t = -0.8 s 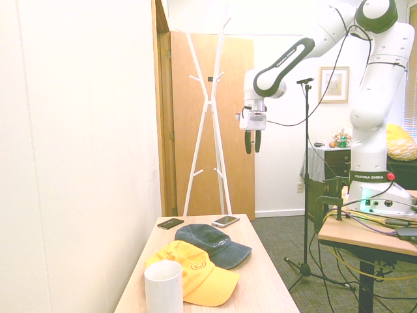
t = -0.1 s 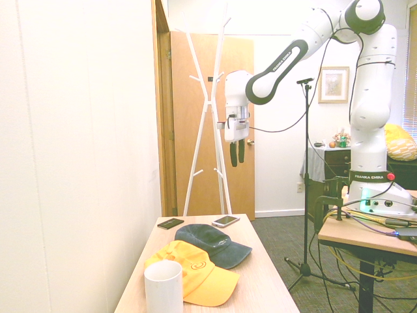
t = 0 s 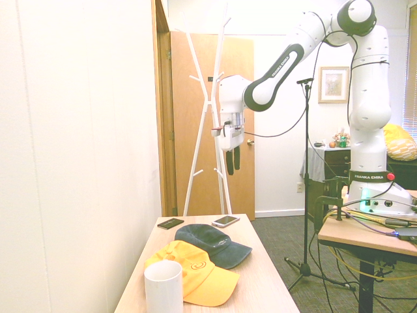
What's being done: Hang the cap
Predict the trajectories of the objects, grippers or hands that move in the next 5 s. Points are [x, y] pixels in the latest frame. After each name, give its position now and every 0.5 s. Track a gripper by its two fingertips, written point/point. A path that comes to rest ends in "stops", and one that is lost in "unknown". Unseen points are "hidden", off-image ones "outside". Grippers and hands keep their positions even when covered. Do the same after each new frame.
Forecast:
robot gripper: [231, 175]/[237, 170] [210, 212]/[214, 202] [201, 233]/[206, 220] [198, 229]/[203, 219] [197, 226]/[200, 219] [199, 225]/[201, 221] [199, 226]/[202, 222] [200, 226]/[203, 220] [200, 227]/[204, 218] [200, 231]/[204, 219] [200, 234]/[204, 222]

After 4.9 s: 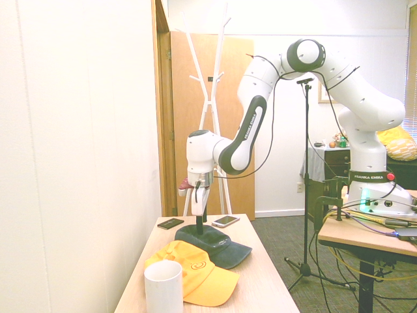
dark green baseball cap: [212, 246] [212, 246] [212, 246] [211, 245] [206, 208] [211, 145] [225, 90] [234, 72] [234, 80] [228, 96] [226, 98]
robot gripper: [200, 235]/[205, 222] [201, 233]/[204, 224] [201, 230]/[203, 226] [201, 229]/[203, 226] [205, 183]/[206, 180] [213, 117]/[214, 115] [225, 64]/[227, 62] [233, 49]/[235, 47] [233, 57]/[235, 55] [227, 75]/[232, 72] [225, 81]/[234, 77]

